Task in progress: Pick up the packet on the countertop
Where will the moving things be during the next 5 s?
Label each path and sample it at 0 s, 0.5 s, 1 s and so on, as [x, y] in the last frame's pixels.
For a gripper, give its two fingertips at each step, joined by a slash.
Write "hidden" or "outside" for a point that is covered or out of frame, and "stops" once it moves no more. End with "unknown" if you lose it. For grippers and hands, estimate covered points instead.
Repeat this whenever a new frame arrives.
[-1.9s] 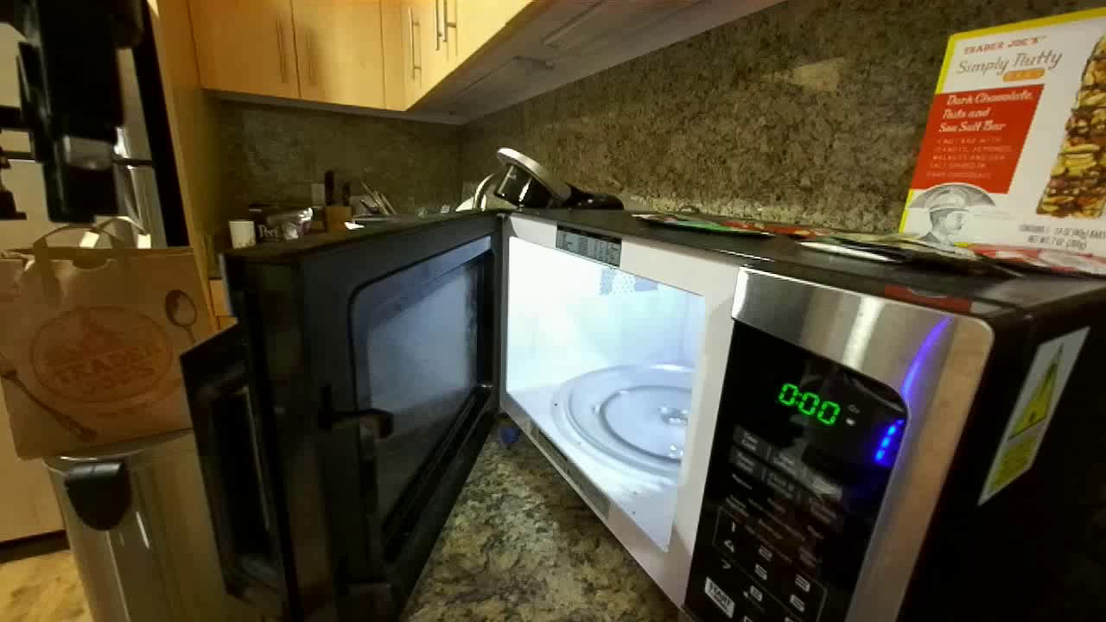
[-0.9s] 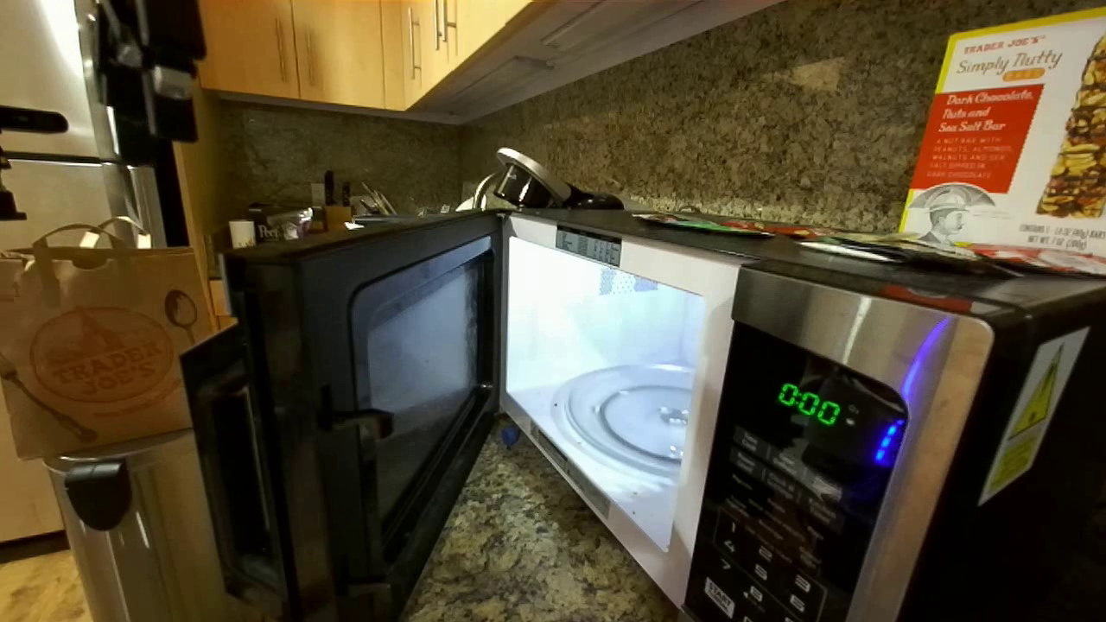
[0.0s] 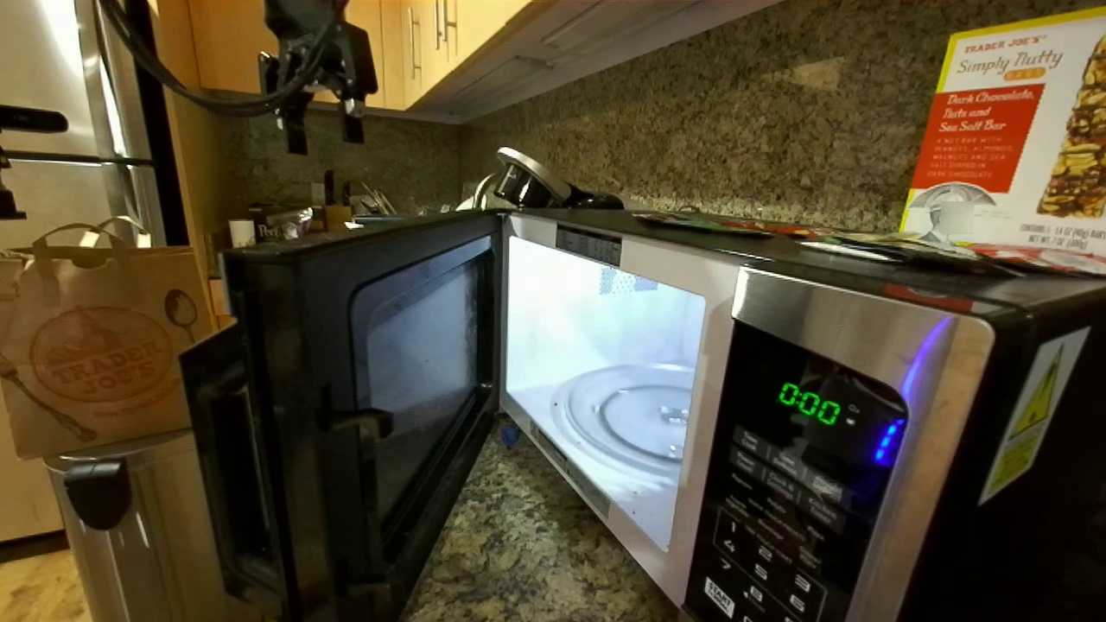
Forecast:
black and steel microwave door: [363, 411] [363, 411] [363, 411] [363, 411] [363, 411] [363, 411] [363, 411] [363, 411] [363, 411] [363, 411] [435, 408]
gripper: [352, 144]/[302, 156] [368, 148]/[318, 159] [412, 196]/[358, 200] [421, 236]/[371, 229] [413, 247]/[370, 233] [406, 256]/[372, 244] [401, 257]/[371, 244] [394, 254]/[388, 242] [420, 270]/[427, 259] [427, 284]/[442, 274] [445, 295]/[451, 289]

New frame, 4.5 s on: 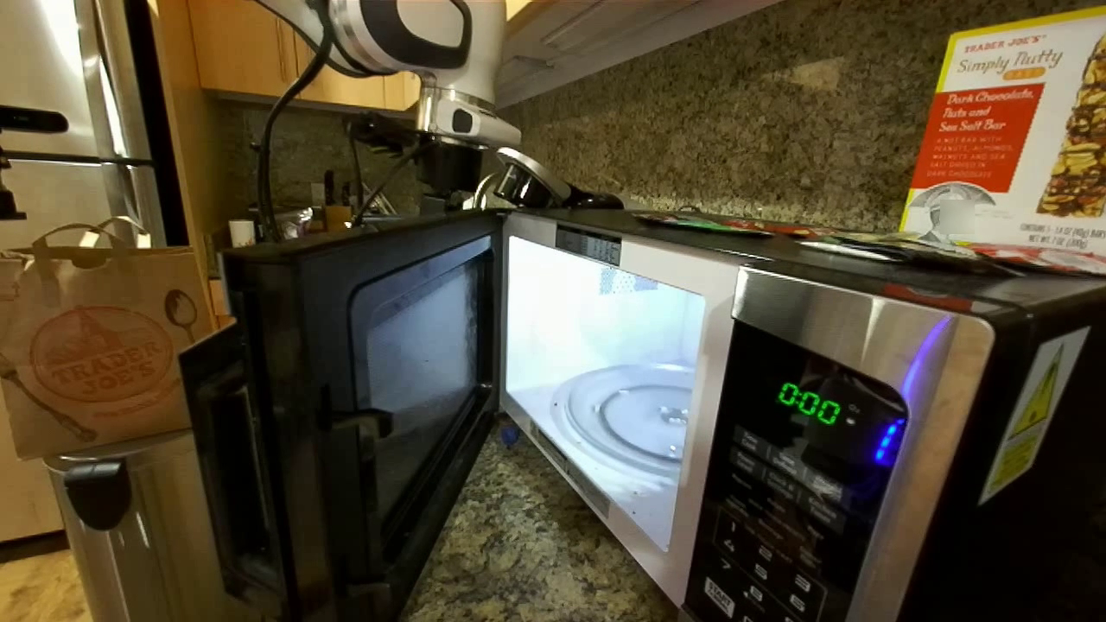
black and steel microwave door: [363, 411] [440, 408] [517, 404] [588, 401] [569, 408] [551, 411] [549, 411] [563, 409] [582, 404] stops
gripper: [427, 285]/[442, 274] [447, 296]/[452, 290] [460, 302]/[459, 299] [454, 299]/[453, 298] [424, 265]/[423, 265] [410, 267]/[409, 267] [436, 298]/[433, 296] [455, 301]/[447, 297] [458, 290]/[449, 286] [460, 289]/[449, 284] [467, 298]/[452, 290]

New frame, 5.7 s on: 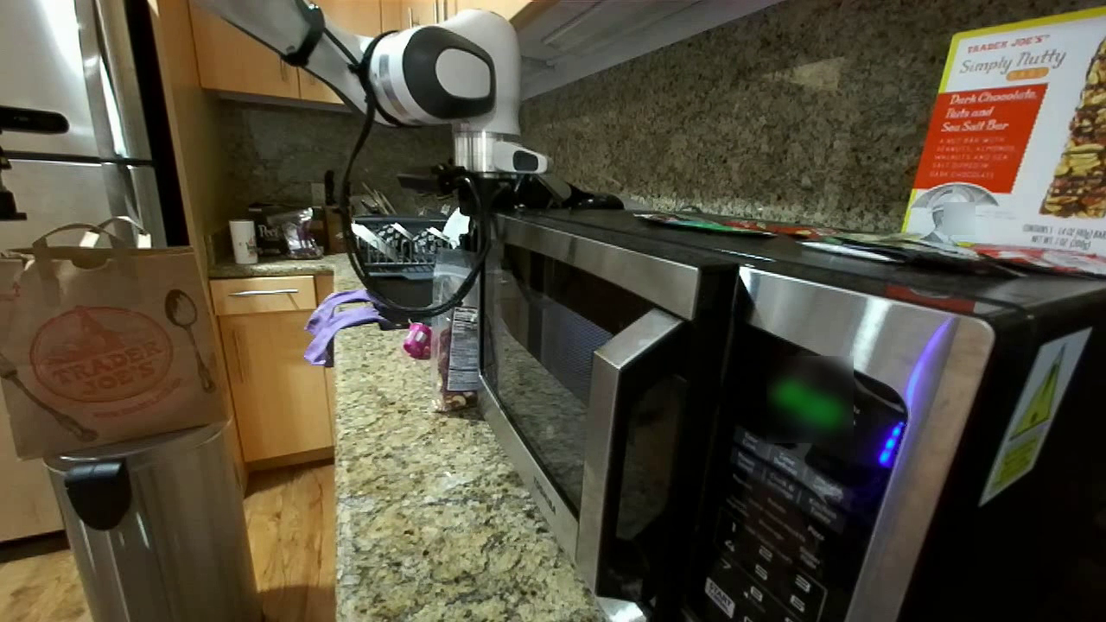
gripper: [490, 307]/[485, 305] [484, 293]/[481, 291] [461, 228]/[458, 227] [441, 242]/[437, 241] [382, 283]/[387, 271] [379, 283]/[387, 267] [383, 341]/[405, 315] [392, 392]/[421, 352] [429, 383]/[453, 341] [441, 380]/[462, 338] [475, 368]/[481, 330]

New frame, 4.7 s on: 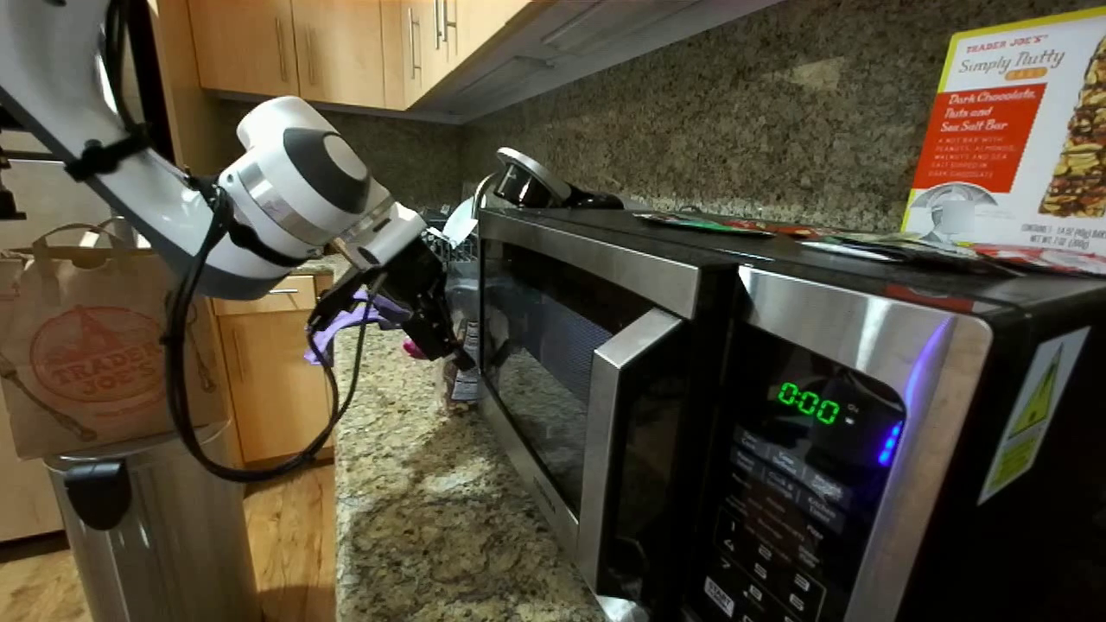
black and steel microwave door: [596, 399] [583, 402] [397, 401] [286, 384] [272, 380] [279, 387] [285, 390] stops
gripper: [468, 368]/[482, 329] [476, 370]/[479, 330] [469, 365]/[465, 323] [433, 330]/[423, 292] [438, 348]/[429, 311] [432, 368]/[427, 332] [393, 400]/[395, 362] [377, 390]/[387, 352] [316, 373]/[330, 343] [260, 307]/[275, 286] [256, 308]/[271, 287]

